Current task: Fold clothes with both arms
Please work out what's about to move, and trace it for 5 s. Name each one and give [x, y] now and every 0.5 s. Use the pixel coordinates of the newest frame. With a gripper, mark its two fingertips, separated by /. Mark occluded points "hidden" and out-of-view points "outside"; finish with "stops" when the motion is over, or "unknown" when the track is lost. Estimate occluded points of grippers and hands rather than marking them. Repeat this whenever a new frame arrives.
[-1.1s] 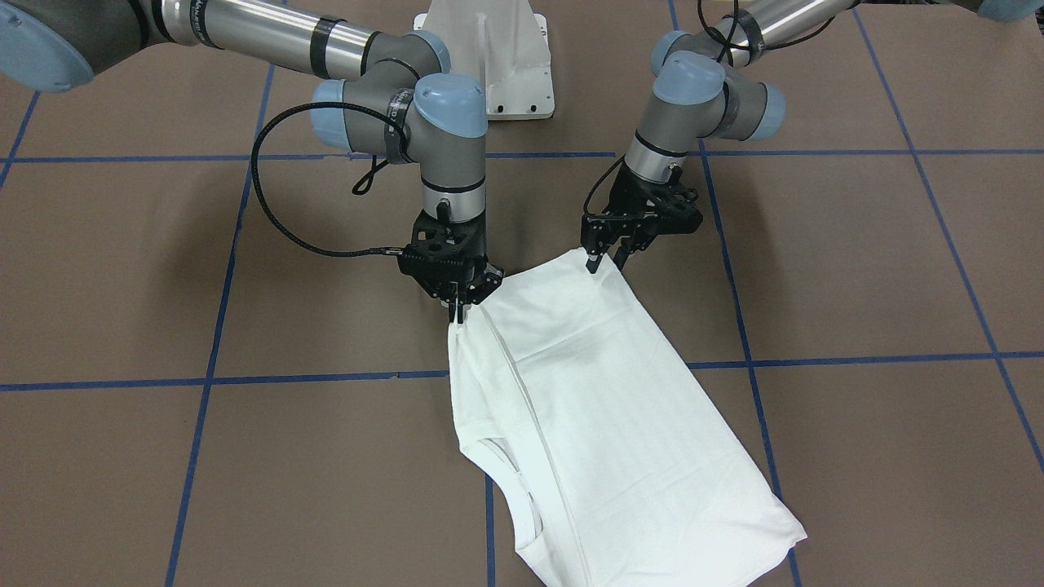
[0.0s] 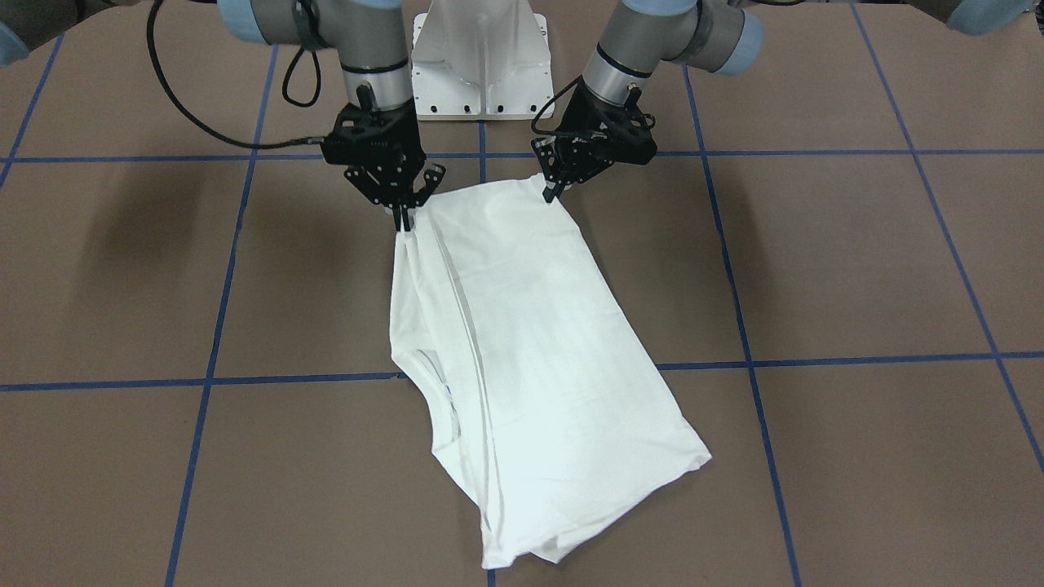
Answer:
white shirt: [527, 375] [494, 273] [484, 249] [490, 277] [494, 291] [497, 304] stops
robot's left gripper: [549, 201]/[548, 201] [527, 73]/[526, 73] [543, 129]/[542, 129] [580, 250]/[579, 250] [595, 321]/[594, 321] [627, 330]/[594, 326] [694, 323]/[631, 302] [702, 323]/[639, 302] [704, 323]/[640, 303] [736, 312]/[670, 290] [942, 266]/[862, 240]
robot's right gripper: [408, 232]/[403, 232] [386, 108]/[381, 109] [398, 149]/[393, 149] [417, 235]/[412, 234] [438, 297]/[433, 297] [462, 316]/[427, 312] [509, 283]/[448, 279] [504, 329]/[456, 323] [426, 413]/[408, 409] [358, 447]/[329, 445] [122, 396]/[33, 407]

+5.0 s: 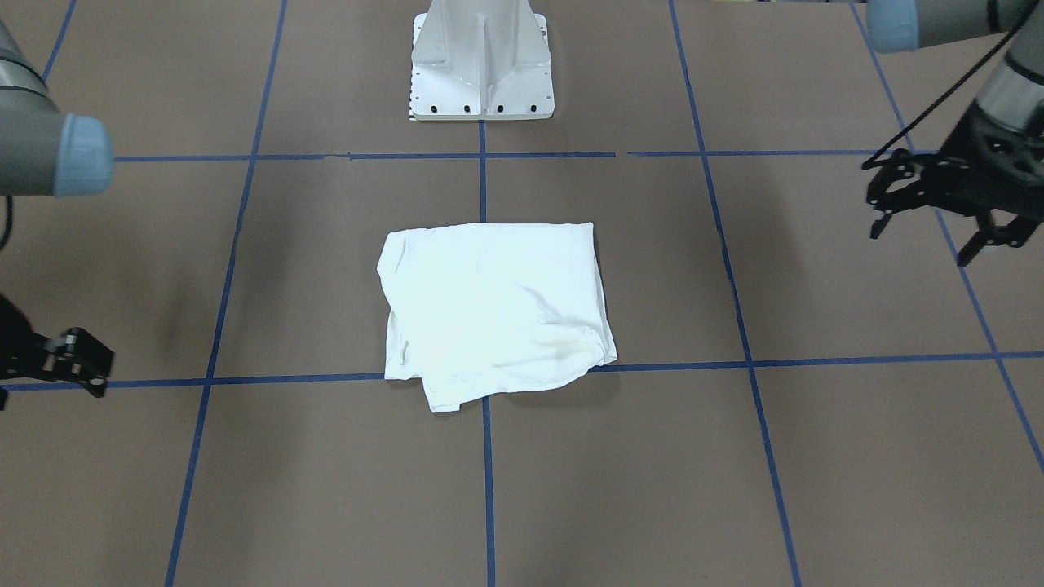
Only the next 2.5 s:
robot's left gripper: [950, 263]/[870, 238] outside/[1017, 187] outside/[1032, 172] outside/[1042, 159] stops
robot's right gripper: [110, 393]/[20, 404] outside outside outside stops

